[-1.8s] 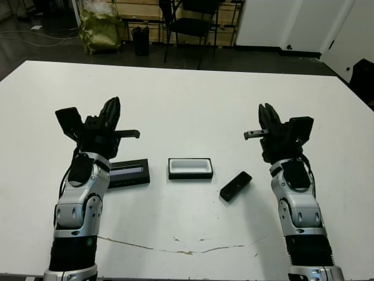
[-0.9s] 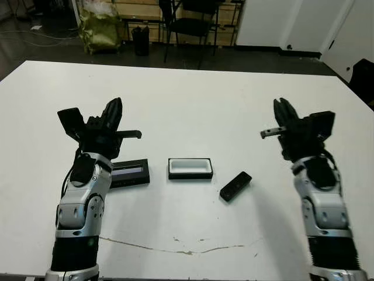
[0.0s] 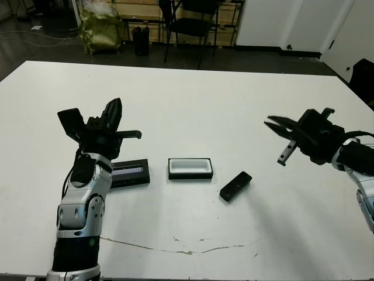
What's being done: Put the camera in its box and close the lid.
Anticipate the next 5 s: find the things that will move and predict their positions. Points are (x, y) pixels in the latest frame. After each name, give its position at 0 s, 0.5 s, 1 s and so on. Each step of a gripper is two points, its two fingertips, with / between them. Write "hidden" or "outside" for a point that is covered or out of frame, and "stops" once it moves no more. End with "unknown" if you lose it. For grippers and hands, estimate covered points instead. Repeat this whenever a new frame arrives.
right gripper: (264, 122)/(268, 117) (259, 143)/(261, 138) (258, 149)/(259, 143) (258, 162)/(257, 157) (259, 175)/(257, 170) (258, 181)/(256, 176) (257, 185)/(254, 180) (255, 189)/(252, 184) (253, 189)/(251, 184) (251, 188)/(249, 184) (245, 183)/(244, 179)

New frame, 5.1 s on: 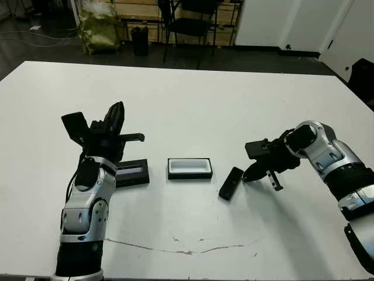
small black camera: (231, 183) (229, 182) (226, 181) (223, 181) stops
right gripper: (244, 181)/(243, 178) (239, 178)/(237, 175) (234, 175)/(232, 171) (229, 172)/(228, 169) (225, 170)/(223, 167) (221, 168)/(219, 164) (228, 144)/(227, 139) (226, 145)/(225, 140) (217, 164)/(215, 159) (209, 182)/(206, 178) (211, 188)/(208, 183)

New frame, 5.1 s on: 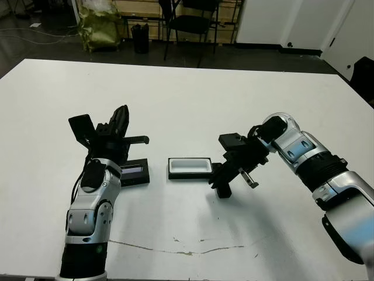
small black camera: (221, 180) (221, 180) (221, 180) (237, 169) (241, 165) stops
right gripper: (212, 188)/(209, 183) (213, 187)/(210, 183) (214, 191)/(211, 186) (223, 181)/(220, 177) (226, 178)/(224, 174) (230, 154)/(228, 149) (240, 122)/(241, 115) (257, 133)/(263, 121) (256, 152)/(265, 128) (250, 161)/(256, 133) (247, 171)/(250, 143)

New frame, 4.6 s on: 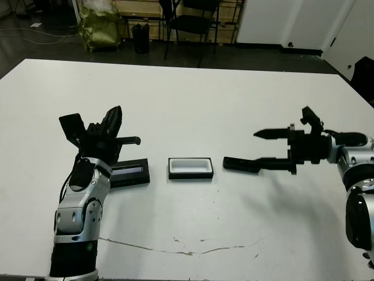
right gripper: (249, 163)/(254, 135) (246, 173)/(249, 146) (243, 178)/(245, 155) (240, 168)/(242, 159) (241, 163)/(244, 157) (241, 155)/(243, 144) (242, 153)/(244, 135) (243, 168)/(248, 140) (245, 176)/(251, 149) (249, 169)/(254, 148) (255, 164)/(257, 158)

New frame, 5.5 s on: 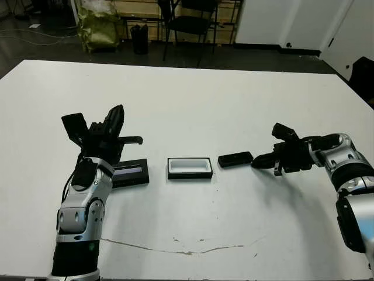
right gripper: (251, 165)/(252, 162) (273, 156)/(281, 138) (255, 150)/(264, 117) (243, 179)/(244, 146) (240, 176)/(242, 144) (238, 174)/(241, 146) (236, 173)/(241, 149) (234, 171)/(240, 151) (234, 170)/(240, 150) (235, 170)/(240, 149) (237, 166)/(241, 144)

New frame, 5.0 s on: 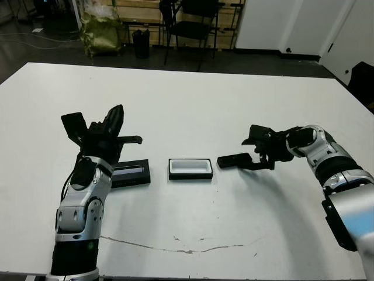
left gripper: (119, 106)/(122, 105) (122, 104)/(124, 104) (123, 103)/(126, 103) (124, 102)/(127, 102) stops
right gripper: (237, 166)/(241, 144) (241, 168)/(250, 149) (252, 150)/(259, 138) (266, 119)/(268, 117) (261, 112)/(264, 110) (252, 121)/(254, 117) (241, 128)/(242, 124) (237, 139)/(237, 135) (239, 145)/(239, 140) (241, 148)/(241, 144) (243, 152)/(244, 148)

